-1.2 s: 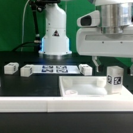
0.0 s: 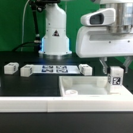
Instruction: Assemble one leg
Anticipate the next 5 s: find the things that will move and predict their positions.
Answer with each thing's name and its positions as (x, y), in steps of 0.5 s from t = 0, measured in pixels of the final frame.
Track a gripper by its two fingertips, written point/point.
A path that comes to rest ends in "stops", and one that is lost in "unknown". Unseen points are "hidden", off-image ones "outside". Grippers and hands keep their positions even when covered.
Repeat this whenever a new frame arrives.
gripper: (110, 73)/(121, 73) (110, 73)/(121, 74) (112, 73)/(121, 75) (113, 73)/(118, 76) (107, 72)/(126, 77) (106, 72)/(132, 75) (105, 72)/(131, 73) (109, 73)/(124, 73) (110, 73)/(122, 73) (111, 73)/(121, 74) (113, 72)/(119, 75)

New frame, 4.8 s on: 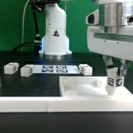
gripper: (113, 72)/(121, 75) (114, 72)/(119, 75) (111, 71)/(130, 76) (106, 71)/(132, 74) (105, 73)/(129, 74) (108, 74)/(123, 74) (110, 74)/(121, 74) (111, 73)/(121, 75) (113, 73)/(120, 75) (116, 73)/(118, 75) (116, 72)/(118, 77)

